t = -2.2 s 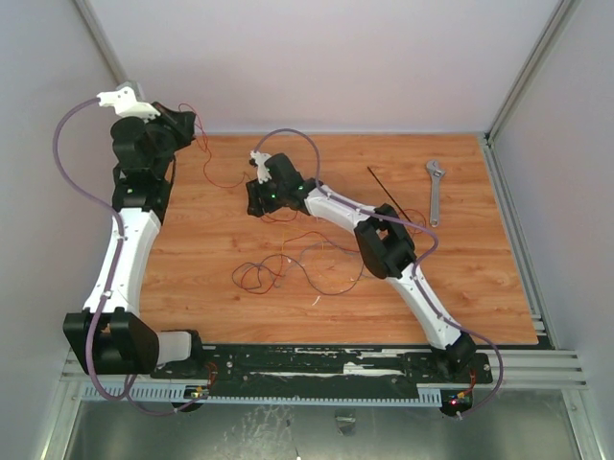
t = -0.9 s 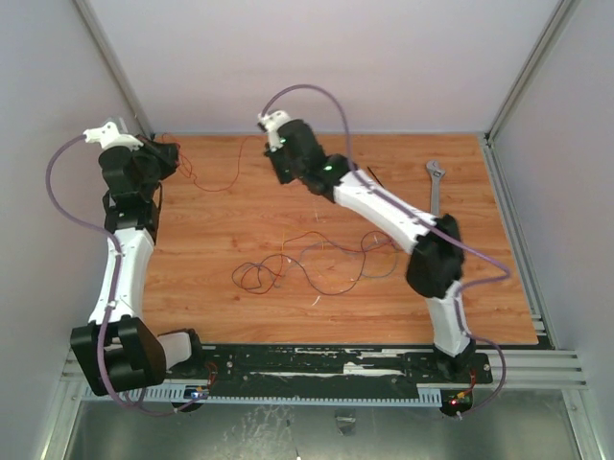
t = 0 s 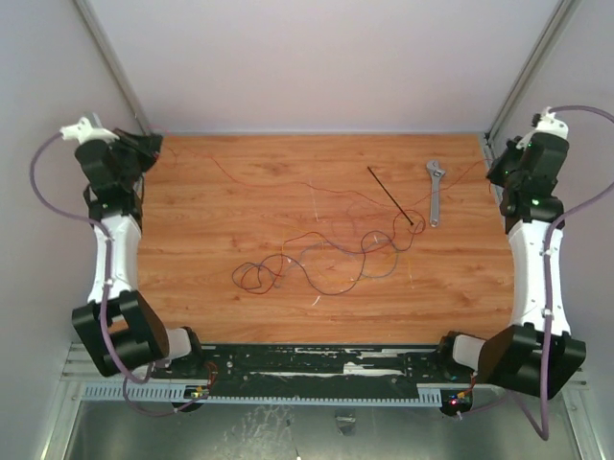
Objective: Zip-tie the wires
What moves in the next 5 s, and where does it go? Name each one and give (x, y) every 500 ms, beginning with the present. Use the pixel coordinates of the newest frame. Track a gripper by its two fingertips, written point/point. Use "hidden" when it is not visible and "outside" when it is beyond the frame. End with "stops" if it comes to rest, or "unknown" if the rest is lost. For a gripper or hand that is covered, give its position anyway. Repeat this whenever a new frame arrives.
long red wire: (324, 179) (301, 161) (275, 169) (259, 184) (248, 194) stops
left gripper: (161, 136)/(162, 139) (112, 114)/(113, 117) (121, 102)/(121, 105) (159, 117)/(160, 120) (183, 126)/(184, 129) stops
right gripper: (486, 174)/(488, 177) (491, 173)/(493, 176) (451, 172)/(455, 177) (426, 173)/(439, 179) (378, 184)/(399, 188) (338, 215)/(360, 213) (336, 235)/(352, 233) (340, 239)/(347, 239) (339, 236)/(345, 238) (333, 234)/(343, 236) (331, 242)/(339, 243)

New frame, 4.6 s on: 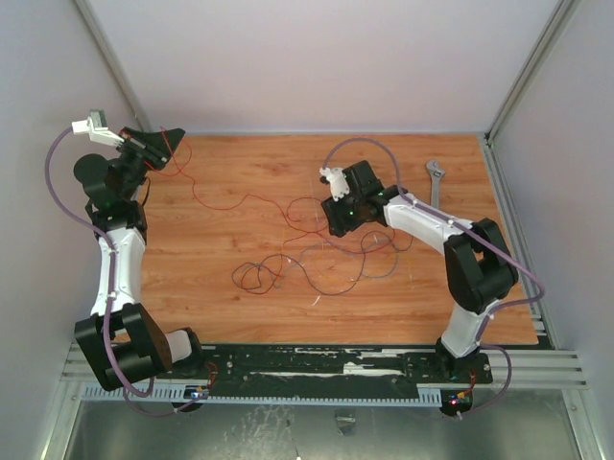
long red wire: (246, 195) (246, 195) (248, 195) (252, 196) (252, 197) (252, 197) (252, 197) (252, 197) (252, 197) (253, 197) (262, 192)
thin pink wire: (350, 244) (350, 243) (359, 221) (410, 143) (450, 111) (424, 111) (406, 144) (396, 156) (386, 159) stops
right gripper: (332, 234)/(342, 236) (334, 239)/(341, 241) (354, 207)/(358, 209) (400, 116)/(404, 118) (436, 82)/(439, 85) (422, 90)/(425, 92) (410, 129)/(414, 131) (389, 147)/(408, 147) (335, 187)/(356, 184) (334, 206)/(348, 203) (359, 199)/(363, 201)

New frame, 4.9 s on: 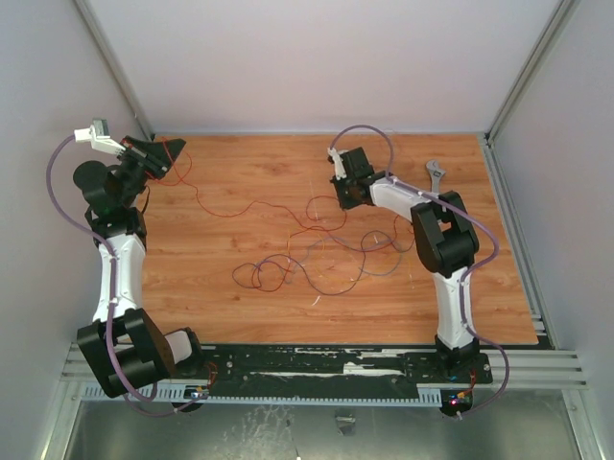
long red wire: (254, 197) (307, 163) (340, 219) (342, 235) (341, 253) stops
thin pink wire: (386, 159) (386, 159) (386, 159) (386, 159) (386, 159) (386, 159) (386, 159) (386, 159) (386, 159) (386, 159) (364, 145)
left gripper: (184, 140)/(185, 143) (188, 145)/(189, 148) (220, 200)/(221, 203) (220, 228)/(221, 230) (224, 245)/(226, 248) (203, 241)/(225, 248) (174, 223)/(218, 234) (172, 207)/(220, 219) (173, 206)/(222, 217) (174, 201)/(224, 212) (184, 192)/(233, 205)
right gripper: (342, 208)/(346, 209) (454, 151)/(457, 154) (485, 198)/(488, 200) (482, 220)/(485, 222) (467, 224)/(479, 233) (438, 199)/(454, 210) (403, 169)/(423, 177) (397, 179)/(414, 186) (393, 193)/(398, 195) (387, 153)/(390, 156) (358, 125)/(360, 128)

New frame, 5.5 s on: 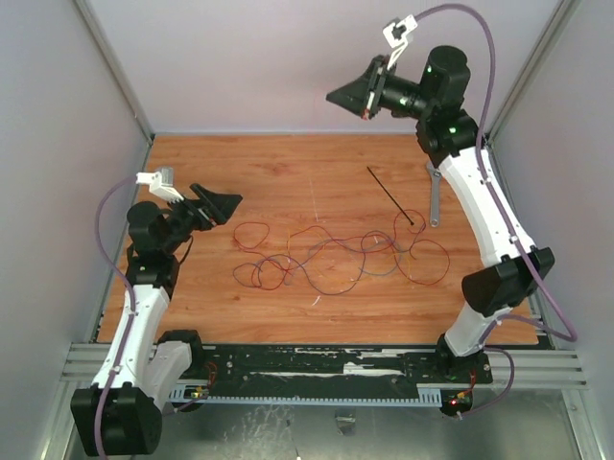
black zip tie: (390, 195) (390, 195) (390, 195) (390, 195) (390, 195) (390, 195) (390, 195) (390, 195) (390, 195) (399, 194) (403, 198)
thin pink wire: (341, 129) (383, 182) (420, 216) (421, 240) (415, 249) stops
left gripper: (195, 183)/(242, 197) (197, 196)/(241, 210) (197, 198)/(239, 212) (197, 197)/(240, 212) (198, 197)/(241, 213) stops
right gripper: (326, 96)/(327, 99) (377, 152)/(379, 156) (426, 193)/(429, 196) (439, 228)/(444, 232) (435, 231)/(448, 239) (424, 222)/(441, 229) (411, 219)/(428, 223) (406, 222)/(420, 224) (409, 224)/(416, 225) (410, 224)/(414, 225) (417, 220)/(421, 221)

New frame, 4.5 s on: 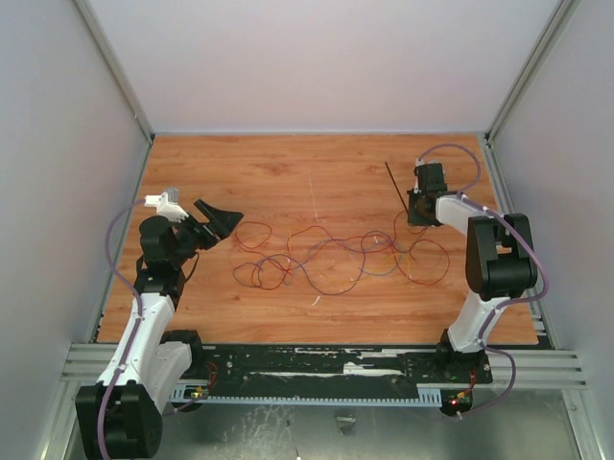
black zip tie: (399, 194) (403, 198) (413, 199) (432, 154) (379, 148) (335, 148) (324, 144) (321, 141) (316, 138) (305, 131) (304, 130)
left gripper: (198, 199)/(244, 215) (199, 199)/(245, 215) (201, 197)/(247, 213) (201, 193)/(251, 208) (240, 170)/(292, 191) (284, 151)/(334, 173) (317, 151)/(341, 163) (335, 153)/(338, 157) (334, 151)/(336, 155) (327, 146)/(329, 150) (327, 146)/(329, 150)
right gripper: (410, 224)/(413, 225) (418, 220)/(422, 221) (429, 219)/(433, 220) (448, 193)/(451, 195) (400, 190)/(402, 193) (362, 191)/(364, 194) (349, 194)/(356, 207) (349, 191)/(361, 216) (347, 178)/(367, 204) (333, 187)/(348, 181) (334, 187)/(342, 184)

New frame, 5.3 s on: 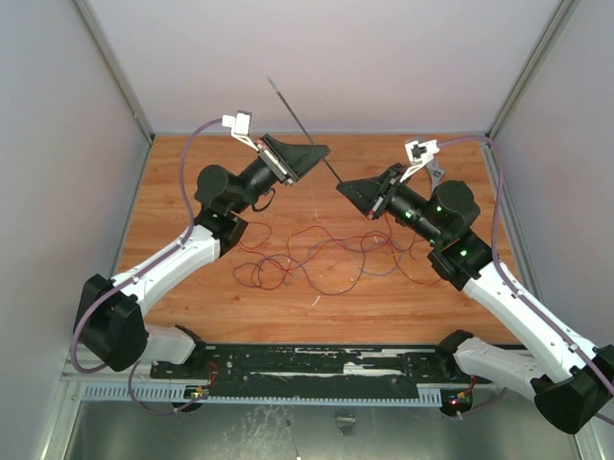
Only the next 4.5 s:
black zip tie: (306, 131) (342, 140) (340, 221) (309, 249) (305, 250) (302, 249) (296, 245) (288, 238) (285, 237) (283, 238)
left gripper: (327, 147)/(329, 150) (302, 163)/(323, 173) (299, 206)/(314, 238) (331, 230)/(336, 257) (340, 240)/(342, 254) (337, 234)/(338, 241) (324, 222)/(326, 225) (308, 207)/(310, 211) (303, 204)/(305, 208) (302, 205)/(303, 209)
right gripper: (337, 187)/(341, 184) (366, 180)/(369, 178) (366, 238)/(369, 235) (349, 259)/(350, 256) (346, 259)/(349, 254) (346, 246)/(365, 261) (331, 240)/(347, 262) (304, 240)/(301, 259) (290, 245)/(284, 258) (280, 251)/(278, 258)

